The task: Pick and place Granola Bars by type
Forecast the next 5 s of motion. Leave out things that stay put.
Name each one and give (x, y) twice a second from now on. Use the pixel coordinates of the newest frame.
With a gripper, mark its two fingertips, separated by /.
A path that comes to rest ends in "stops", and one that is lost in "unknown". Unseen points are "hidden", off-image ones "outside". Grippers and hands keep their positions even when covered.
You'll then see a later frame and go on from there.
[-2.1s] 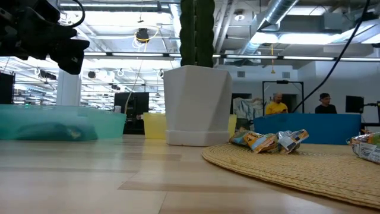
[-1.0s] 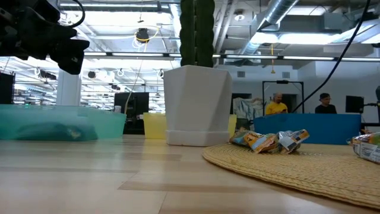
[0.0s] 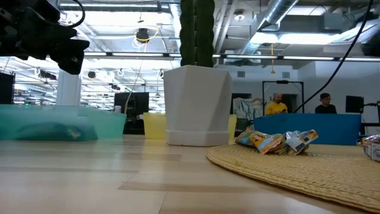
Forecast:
golden yellow granola bar: hidden hidden hidden hidden hidden (311, 75) (313, 91) (312, 108) hidden hidden hidden
robot's right gripper: outside outside outside outside (280, 58)/(280, 59) (307, 77)/(307, 78) (310, 94)/(309, 94) (310, 115)/(309, 115) (315, 128)/(314, 128) (312, 125)/(311, 125) (301, 99)/(301, 99)

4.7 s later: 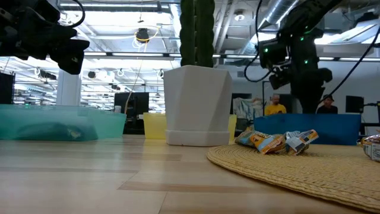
blue and white granola bar: (376, 147) (376, 147) (376, 147) (376, 147) (376, 147) (376, 147) (372, 148) (373, 150) (378, 150) (362, 73) (322, 12)
robot's right gripper: (311, 118)/(310, 119) (295, 79)/(294, 80) (312, 42)/(306, 46) outside/(366, 34) outside outside/(367, 95) outside/(356, 138) outside/(375, 148) outside (370, 83)/(366, 84) (322, 10)/(319, 11)

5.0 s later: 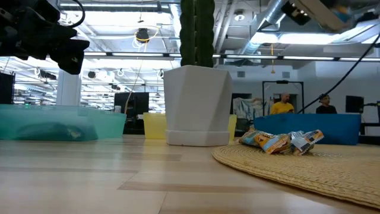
blue and white granola bar: (322, 12) (285, 24) (271, 51) (282, 72) (300, 92) (317, 115) hidden hidden hidden hidden hidden
robot's right gripper: (322, 10)/(319, 11) (288, 14)/(287, 15) (271, 58)/(271, 58) (278, 70)/(278, 71) (310, 96)/(309, 96) (321, 117)/(321, 117) (316, 129)/(315, 129) (316, 118)/(314, 118) (309, 74)/(304, 78) (344, 37)/(320, 45) outside

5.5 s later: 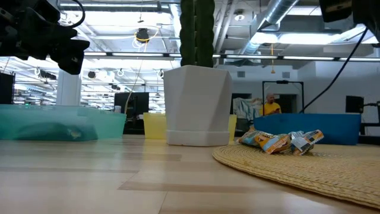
green and yellow granola bar: hidden hidden hidden hidden hidden (334, 59) (285, 36) (259, 41) (256, 55) (277, 74) (295, 87)
silver and orange granola bar: (305, 142) (305, 142) (305, 142) (294, 142) (290, 141) stops
orange and blue granola bar: (266, 141) (266, 141) (266, 141) (258, 141) stops
round woven placemat: (329, 167) (329, 167) (329, 167) (321, 168) stops
robot's right gripper: outside outside outside outside outside (356, 87)/(352, 88) (287, 33)/(286, 34) (252, 44)/(253, 45) (252, 57)/(253, 58) (282, 80)/(282, 80) (302, 92)/(302, 92)

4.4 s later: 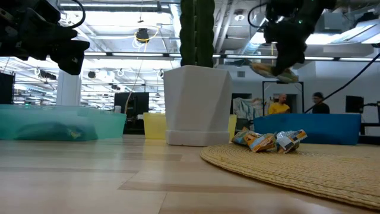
green and yellow granola bar: (274, 72) (291, 85) (305, 102) hidden hidden hidden hidden hidden hidden hidden hidden
robot's right gripper: (275, 75)/(275, 76) (303, 92)/(303, 92) (311, 105)/(310, 105) (317, 120)/(317, 120) (320, 121)/(320, 120) (317, 118)/(317, 117) (299, 101)/(300, 101) (289, 59)/(283, 66) (337, 28)/(304, 38) (338, 49)/(296, 51) (319, 100)/(280, 95)

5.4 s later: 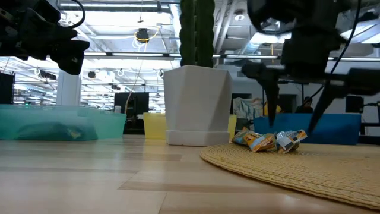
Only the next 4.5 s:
silver and orange granola bar: (290, 141) (286, 141) (282, 141) (284, 130) (291, 95) (277, 67) (267, 70) (270, 87) (280, 93) (296, 92)
robot's right gripper: (307, 131)/(273, 123) (301, 150)/(271, 141) (289, 148)/(281, 146) (296, 135)/(290, 134) (301, 103)/(297, 102) (278, 67)/(278, 69) (262, 65)/(265, 67) (268, 90)/(271, 91) (282, 96)/(284, 97) (304, 95)/(303, 94)

